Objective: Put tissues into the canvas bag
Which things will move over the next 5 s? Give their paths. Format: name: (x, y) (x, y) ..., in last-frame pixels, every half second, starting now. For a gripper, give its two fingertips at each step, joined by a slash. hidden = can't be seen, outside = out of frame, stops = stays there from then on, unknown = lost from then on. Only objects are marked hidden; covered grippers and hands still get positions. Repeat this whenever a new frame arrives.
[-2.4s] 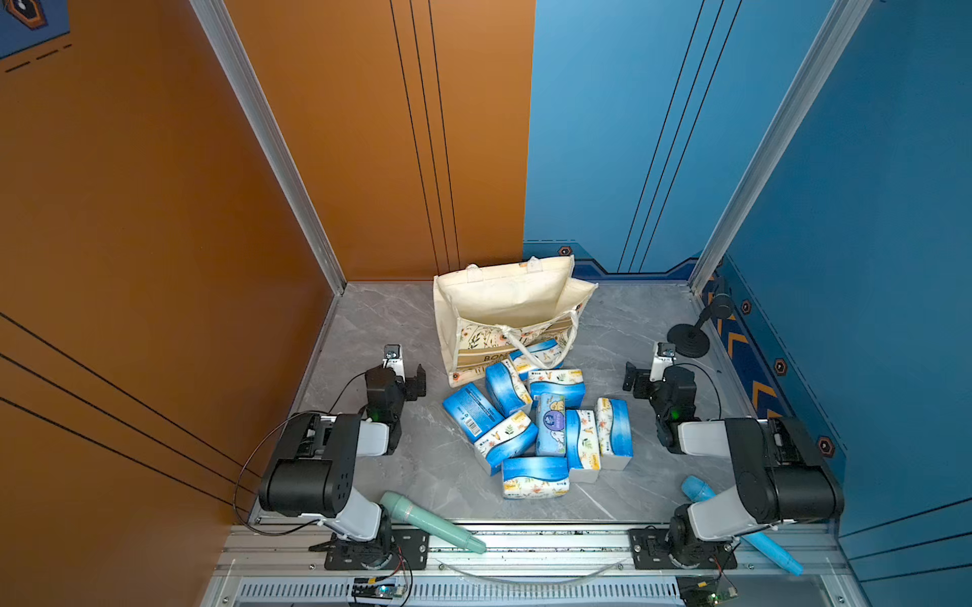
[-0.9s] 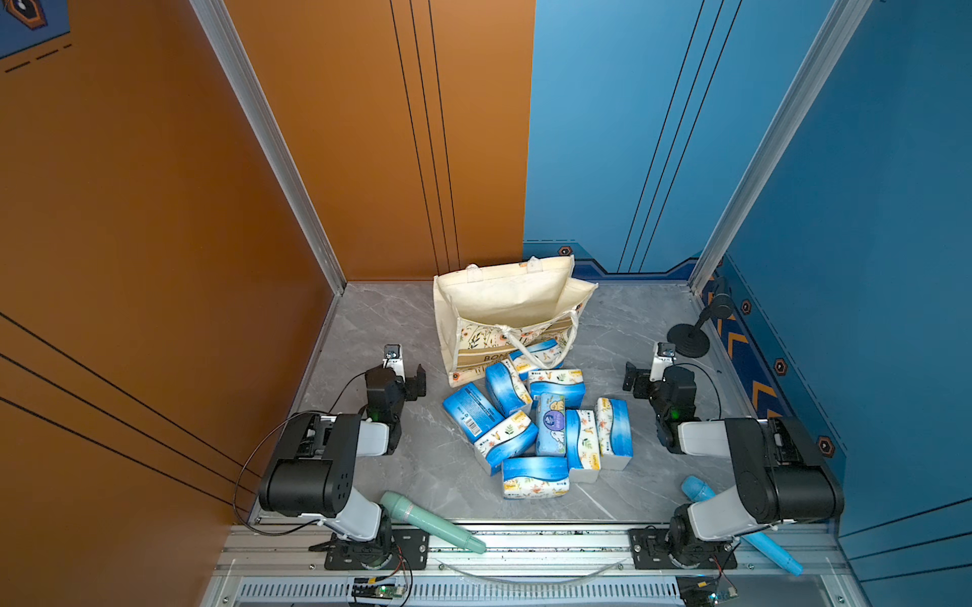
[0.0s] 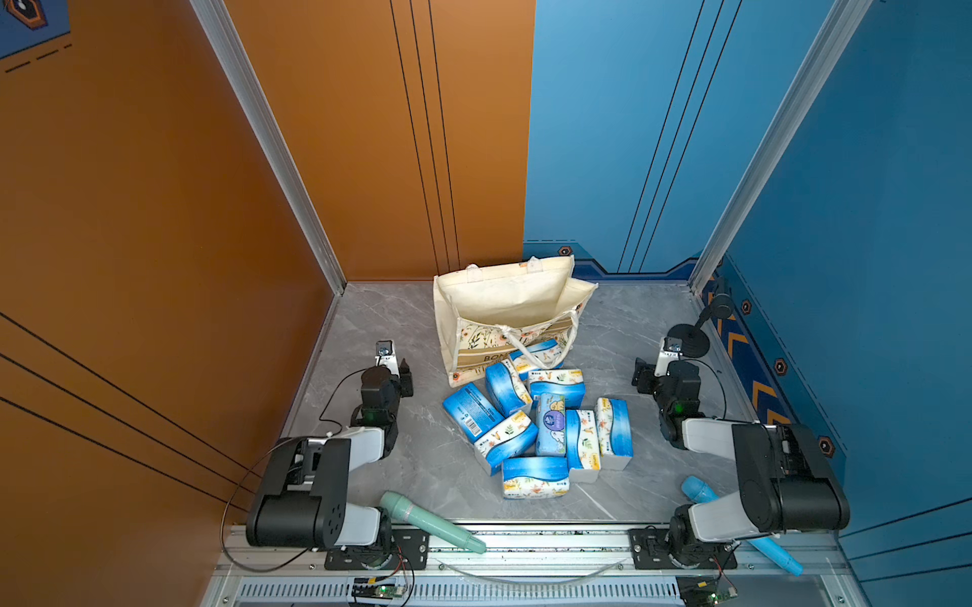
blue and white tissue pack: (614, 432) (614, 432) (614, 432) (614, 432) (614, 432) (614, 432) (614, 423) (626, 334) (585, 303) (549, 279) (533, 280)
robot's left gripper: (388, 363)/(405, 362) (389, 317)/(409, 316) (384, 332)/(403, 331) (390, 335)/(412, 334) (394, 319)/(417, 318) (400, 298)/(423, 299) (416, 262)/(444, 266) (446, 267)/(467, 275) (454, 264)/(475, 273) (471, 273)/(475, 274) (471, 278)/(483, 284)
robot's right gripper: (637, 360)/(666, 364) (638, 340)/(671, 345) (612, 397)/(646, 399) (608, 418)/(646, 421) (597, 420)/(633, 424) (599, 423)/(627, 427) (605, 412)/(620, 414) (622, 324)/(638, 326) (575, 284)/(589, 285) (542, 267)/(555, 269) (528, 274)/(541, 275)

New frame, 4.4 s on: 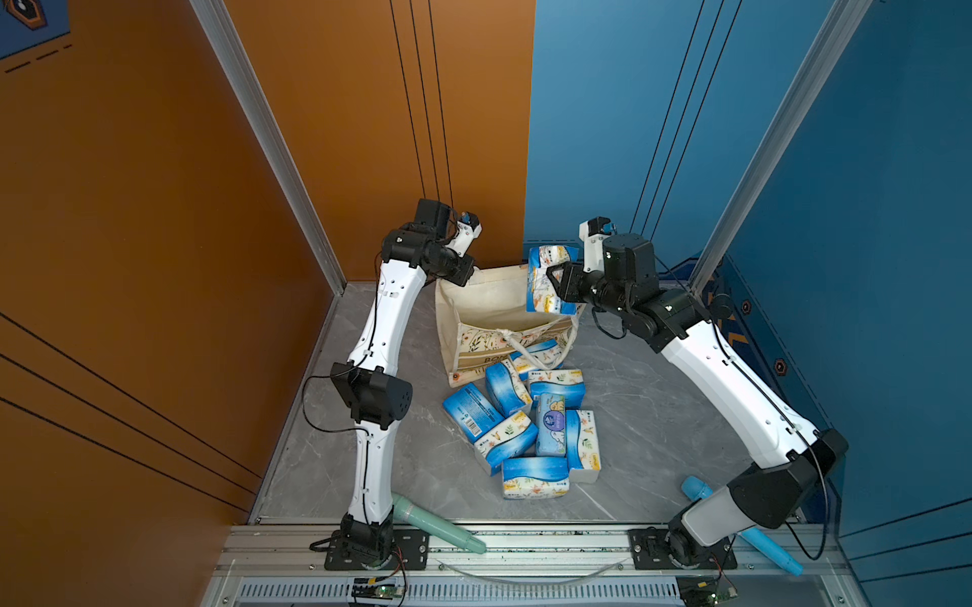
cream canvas bag: (509, 320) (509, 322) (509, 323) (504, 314) (493, 307) (487, 302) (488, 299) (492, 297) (494, 298) stops
blue and white tissue pack: (553, 279) (533, 279) (532, 285) (536, 297) (527, 300) (511, 304) (495, 308) (489, 308) (491, 311) (495, 315) (499, 319)
robot's left gripper: (469, 271)/(474, 273) (468, 276)/(484, 284) (478, 289)/(479, 290) (495, 274)/(497, 275) (472, 277)/(474, 278) (462, 271)/(464, 271) (460, 269)/(462, 269) (461, 269)/(463, 269) (461, 270)/(463, 269) (454, 266)/(456, 266) (452, 264)/(455, 265)
robot's right gripper: (549, 271)/(562, 272) (529, 271)/(543, 272) (528, 277)/(541, 278) (530, 290)/(544, 291) (531, 296)/(544, 298) (501, 288)/(516, 294) (527, 273)/(556, 278) (548, 322)/(572, 327) (537, 317)/(555, 324) (530, 307)/(531, 307) (555, 311)/(556, 311)

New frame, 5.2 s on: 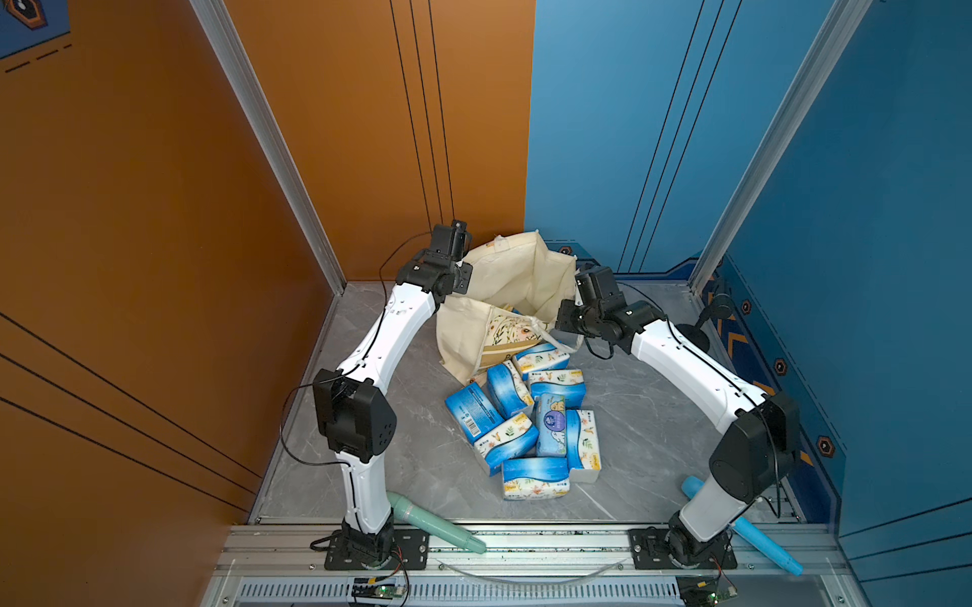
blue and white tissue pack: (583, 445) (583, 445) (583, 445) (583, 445) (584, 445) (586, 428) (590, 348) (550, 272) (514, 278) (522, 302) (526, 308)
robot's right gripper: (562, 316)/(563, 316) (547, 320)/(563, 322) (584, 361)/(611, 361) (571, 438)/(602, 435) (565, 445)/(596, 442) (569, 449)/(596, 447) (598, 402)/(616, 404) (547, 262)/(563, 264) (509, 288)/(523, 289) (515, 282)/(539, 283) (555, 299)/(584, 297)

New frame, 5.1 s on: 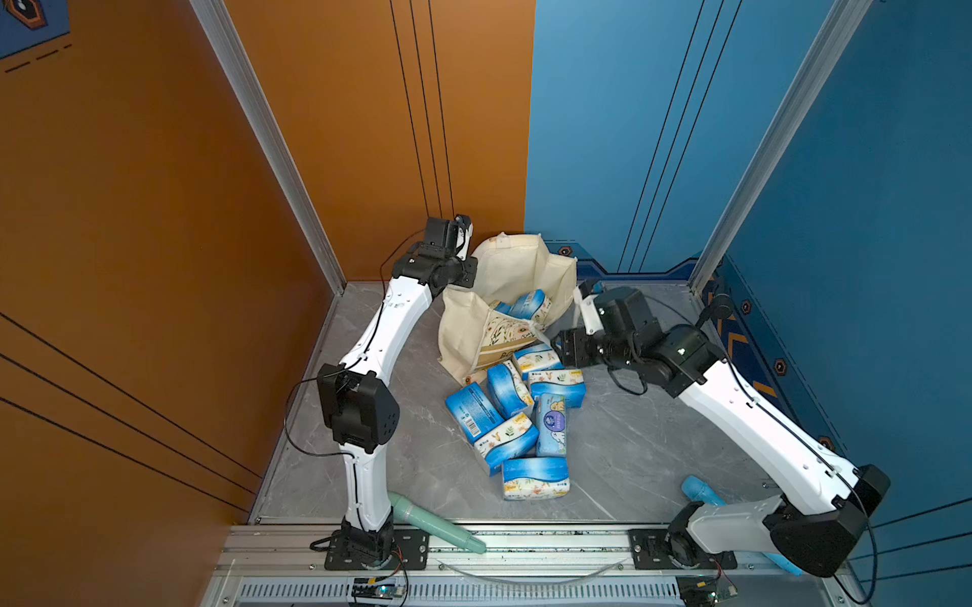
light blue tissue pack with purple logo: (550, 426) (550, 426) (550, 426) (550, 426) (550, 426) (556, 422) (579, 402) (561, 310) (512, 274) (506, 301) (513, 307)
robot's right gripper: (552, 342)/(581, 337) (557, 421)/(587, 416) (549, 429)/(582, 427) (547, 429)/(579, 428) (539, 427)/(569, 427) (545, 427)/(562, 427) (574, 401)/(587, 402) (567, 300)/(579, 301) (497, 282)/(508, 282) (490, 311)/(505, 311) (515, 274)/(538, 275)

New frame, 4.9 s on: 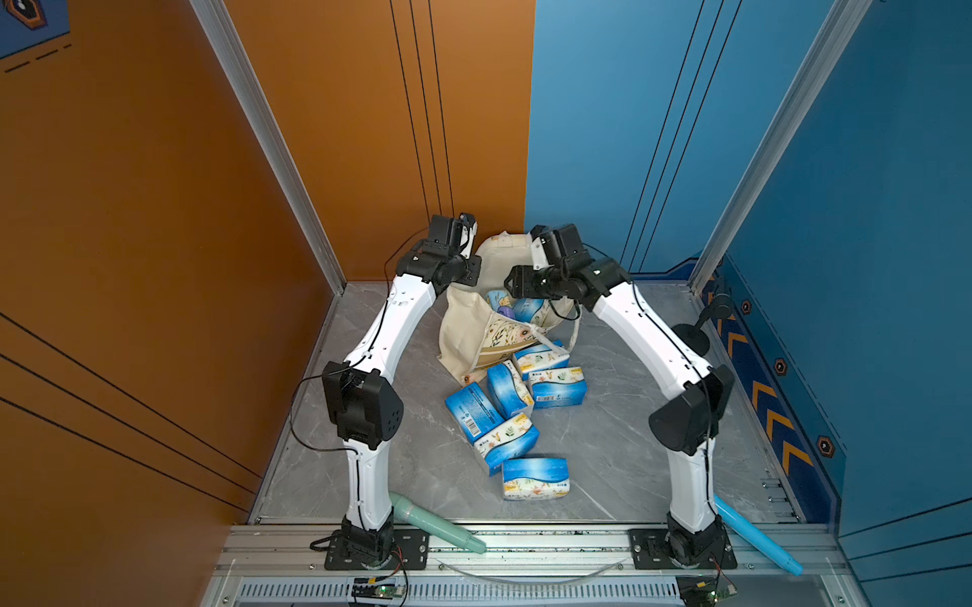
blue and white tissue pack: (536, 478) (536, 478) (536, 478) (536, 478) (536, 478) (539, 475) (562, 423) (557, 318) (525, 277) (536, 290) (544, 300)
robot's right gripper: (506, 284)/(529, 285) (546, 361)/(567, 351) (533, 486)/(555, 448) (533, 495)/(553, 454) (533, 499)/(548, 456) (541, 486)/(550, 466) (567, 443)/(578, 433) (563, 305)/(576, 301) (521, 288)/(533, 287) (522, 290)/(548, 287) (557, 278)/(588, 273)

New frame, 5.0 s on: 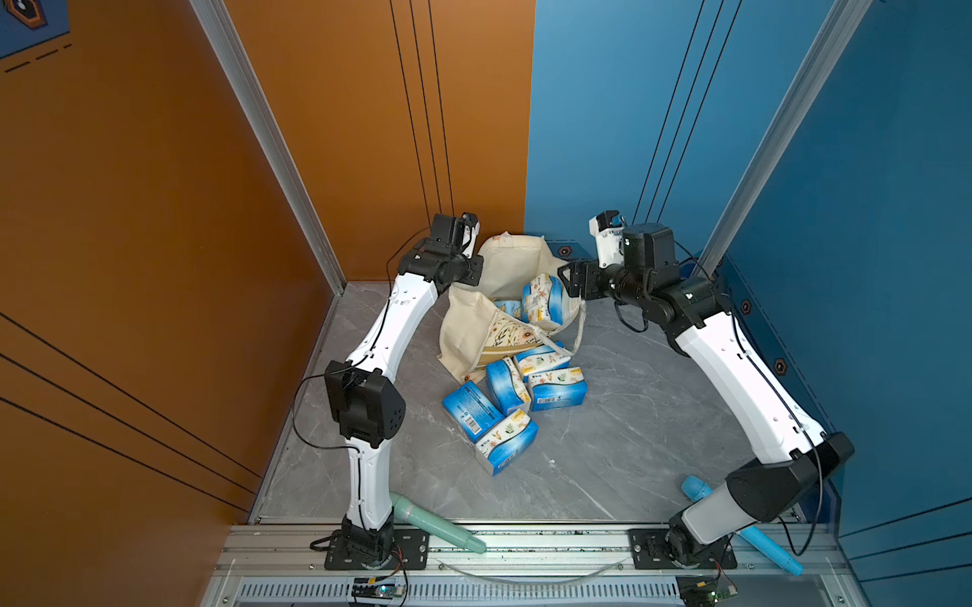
blue and white tissue pack: (506, 442) (506, 442) (506, 442) (506, 442) (506, 442) (507, 442) (512, 442) (520, 431) (540, 372) (550, 284) (510, 285)
robot's right gripper: (558, 272)/(589, 268) (514, 430)/(536, 405) (517, 477)/(522, 430) (519, 471)/(514, 424) (510, 464)/(504, 419) (508, 465)/(502, 423) (512, 466)/(509, 431) (518, 459)/(519, 449) (532, 382)/(538, 373) (547, 281)/(556, 278) (506, 282)/(515, 281)

